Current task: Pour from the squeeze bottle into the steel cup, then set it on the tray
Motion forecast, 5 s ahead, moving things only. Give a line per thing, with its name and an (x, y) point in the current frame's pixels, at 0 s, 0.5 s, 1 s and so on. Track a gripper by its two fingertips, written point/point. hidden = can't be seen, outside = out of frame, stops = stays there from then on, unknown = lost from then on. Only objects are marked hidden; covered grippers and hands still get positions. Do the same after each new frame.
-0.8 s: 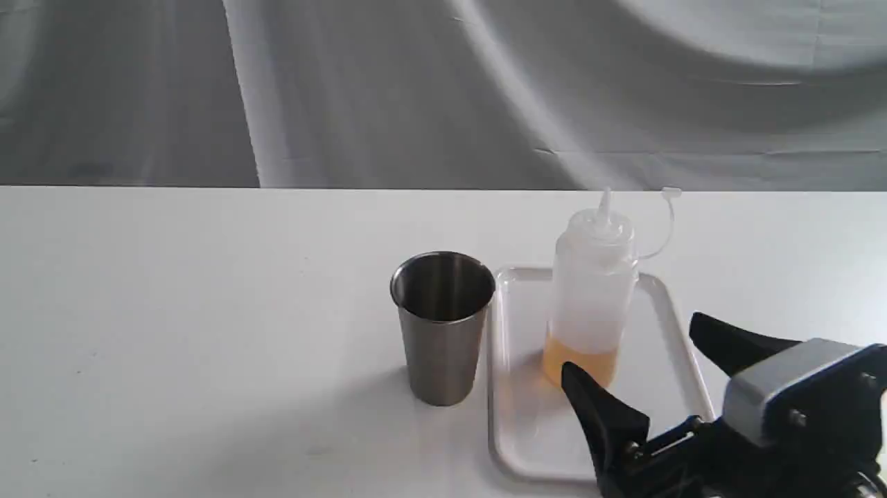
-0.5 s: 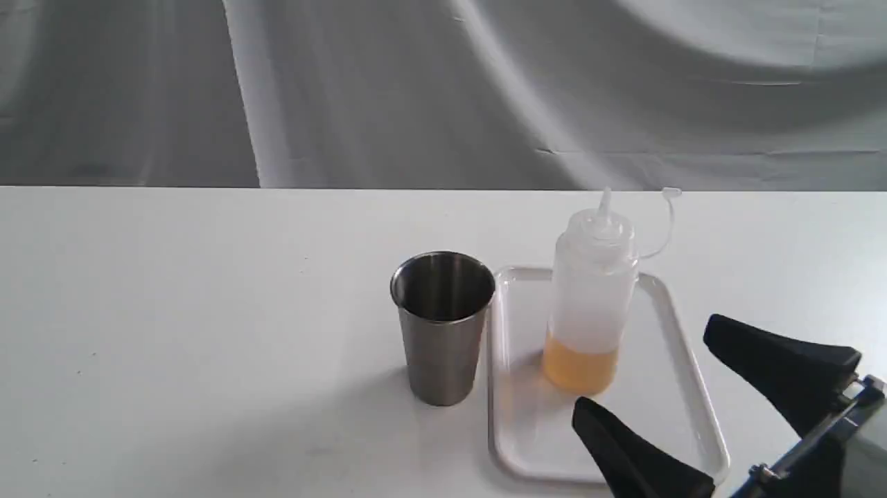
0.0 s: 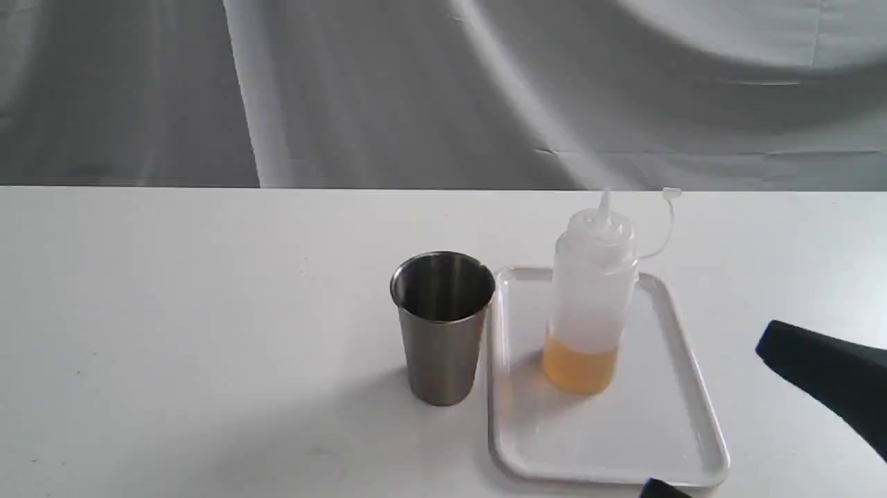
robot's right gripper: (644, 482)/(762, 337) outside/(854, 336) outside/(800, 403) outside outside outside (846, 459)/(846, 459) outside outside outside outside

